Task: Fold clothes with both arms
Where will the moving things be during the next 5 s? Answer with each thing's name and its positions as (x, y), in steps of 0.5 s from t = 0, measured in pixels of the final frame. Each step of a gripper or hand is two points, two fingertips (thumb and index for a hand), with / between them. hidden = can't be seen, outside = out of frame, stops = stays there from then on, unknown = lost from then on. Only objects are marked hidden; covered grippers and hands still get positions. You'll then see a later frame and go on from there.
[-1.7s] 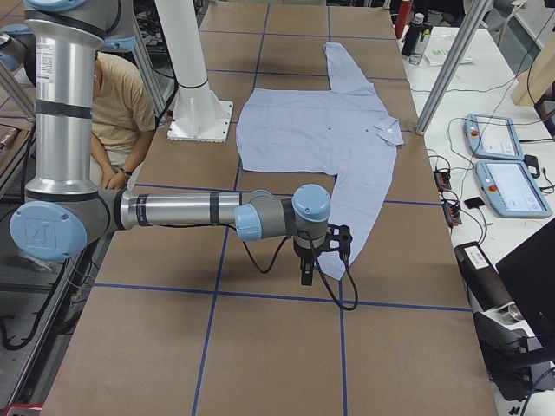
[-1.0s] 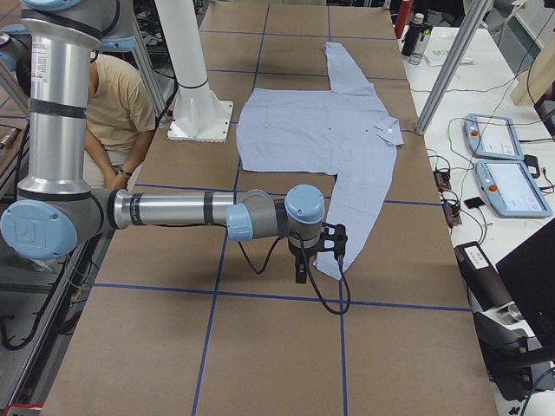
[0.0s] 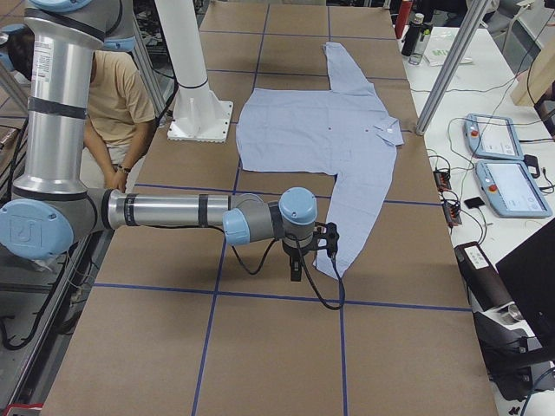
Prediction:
hand on the left: (114, 186)/(110, 193) (113, 185)/(109, 193) (112, 185)/(108, 192) outside outside outside outside outside outside outside (101, 179)/(97, 188)
robot's right gripper: (297, 247)/(296, 276) (303, 246)/(301, 273) (311, 247)/(309, 272) (315, 249)/(310, 270) (322, 249)/(316, 271) (326, 246)/(318, 268) (326, 252)/(317, 273) (325, 256)/(318, 272) (324, 260)/(320, 269) (322, 263)/(322, 263) (327, 261)/(327, 261)

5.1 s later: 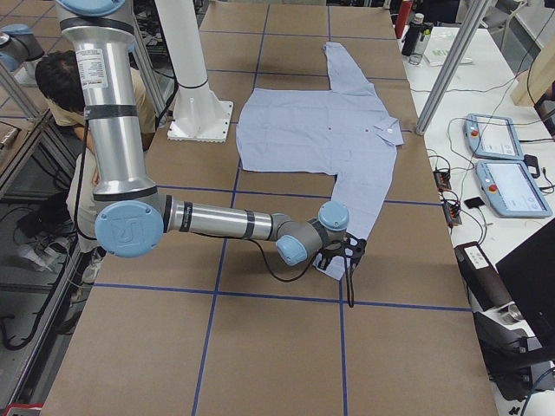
light blue long-sleeved shirt: (329, 144) (329, 144) (329, 144) (329, 144) (329, 144) (329, 143) (328, 140) (326, 137) (325, 133) (323, 130) (321, 127)
hand on the right: outside outside outside outside outside outside outside outside (97, 171)/(99, 181) (86, 120)/(78, 126) (82, 99)/(68, 103)
robot's right gripper: (328, 261)/(328, 262) (332, 257)/(325, 272) (332, 259)/(325, 274) (330, 262)/(324, 276) (329, 267)/(326, 272) (330, 264)/(330, 265) (339, 241)/(338, 241) (350, 185)/(349, 185) (346, 135)/(346, 136) (345, 111)/(345, 111) (345, 98)/(345, 99)

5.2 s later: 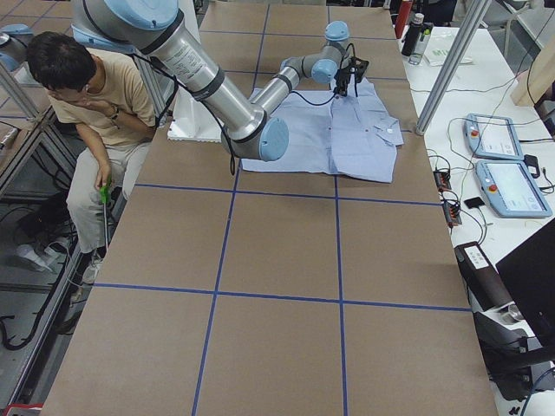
robot's left gripper: outside outside outside outside outside outside outside outside (327, 2)/(324, 8) (335, 26)/(335, 31) (333, 37)/(334, 42)
robot's right gripper: (344, 95)/(344, 96) (344, 94)/(344, 94) (348, 91)/(348, 91) (350, 89)/(350, 89) (352, 87)/(352, 87) (353, 85)/(353, 86) (354, 81)/(349, 90) (356, 79)/(347, 94) (353, 93)/(343, 109) (349, 110)/(338, 126) (349, 114)/(337, 130)

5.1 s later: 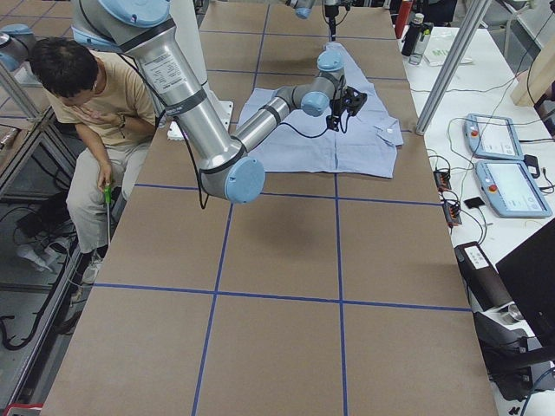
robot's left gripper: (332, 38)/(333, 42) (330, 41)/(331, 44) (329, 45)/(329, 48) (328, 47)/(328, 48) (331, 48)/(331, 48) (345, 48)/(345, 48) (344, 65)/(344, 65) (336, 91)/(336, 91) (339, 99)/(339, 99) (333, 109)/(333, 109) (325, 116)/(325, 116)
robot's right gripper: (349, 114)/(337, 131) (349, 115)/(338, 131) (349, 115)/(337, 131) (349, 114)/(337, 130) (350, 113)/(338, 130) (357, 118)/(344, 135) (357, 136)/(346, 154) (357, 149)/(347, 169) stops

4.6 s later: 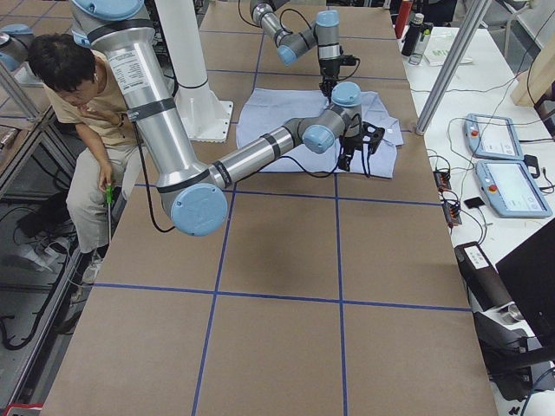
robot's left gripper: (332, 109)/(332, 109) (324, 117)/(324, 117) (322, 121)/(323, 121) (318, 117)/(326, 118) (307, 93)/(315, 93) (303, 77)/(307, 78) stops
robot's right gripper: (358, 151)/(348, 170) (358, 152)/(347, 171) (357, 155)/(346, 174) (350, 157)/(340, 176) (319, 152)/(307, 169) (273, 150)/(259, 165) (251, 153)/(236, 166) (247, 160)/(232, 171) (247, 164)/(233, 174) (246, 166)/(234, 175) (244, 168)/(238, 173)

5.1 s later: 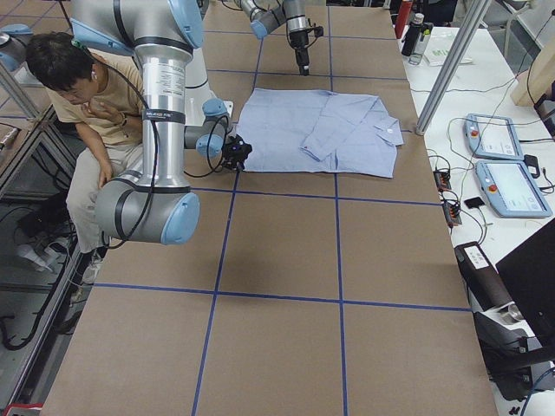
hand on the right: (93, 105)/(83, 107) (93, 105)/(84, 106) (93, 104)/(84, 106) (94, 104)/(84, 106) (94, 103)/(84, 105) (93, 102)/(83, 104) (93, 102)/(82, 104) (94, 104)/(85, 107) (94, 106)/(87, 111) (94, 108)/(87, 115) (93, 123)/(88, 130)

